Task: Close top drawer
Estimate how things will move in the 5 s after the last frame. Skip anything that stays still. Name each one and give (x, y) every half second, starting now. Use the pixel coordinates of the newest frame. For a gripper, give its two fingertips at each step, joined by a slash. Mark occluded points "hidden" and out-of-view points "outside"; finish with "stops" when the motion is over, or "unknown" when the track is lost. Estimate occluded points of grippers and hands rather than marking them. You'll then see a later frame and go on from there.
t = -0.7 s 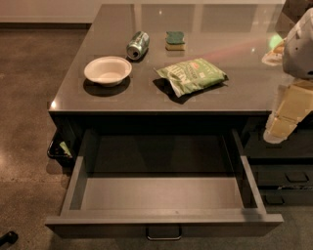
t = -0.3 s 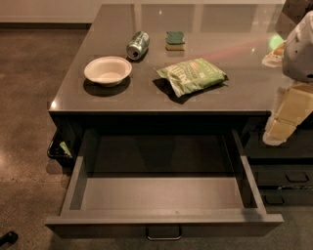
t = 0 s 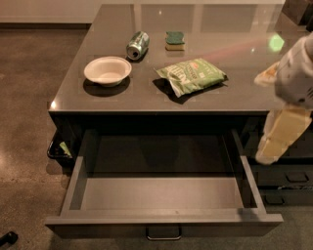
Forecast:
dark gray drawer: (163, 183) (163, 183) (163, 183) (163, 183) (163, 183) (163, 183) (163, 182) (163, 180) (163, 179) (163, 176) (163, 169)
robot gripper with yellow fingers: (255, 81)/(263, 161) (244, 108)/(256, 184) (240, 122)/(255, 198) (238, 137)/(256, 216) (235, 170)/(258, 248) (228, 182)/(252, 248) (220, 196)/(245, 248) (213, 212)/(237, 248) (205, 228)/(229, 248) (204, 225)/(228, 248) (202, 216)/(227, 248)

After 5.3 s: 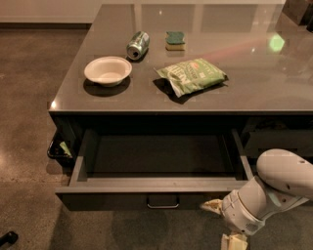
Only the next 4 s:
dark gray drawer: (162, 164) (162, 162) (161, 158) (161, 145) (161, 144) (161, 143) (161, 138) (161, 133) (161, 130)
robot gripper with yellow fingers: (201, 206)/(226, 248) (201, 203)/(225, 248) (200, 194)/(223, 248) (197, 174)/(217, 232) (196, 171)/(216, 227) (195, 167)/(214, 220) (196, 160)/(212, 210) (198, 152)/(210, 204) (198, 148)/(207, 200)

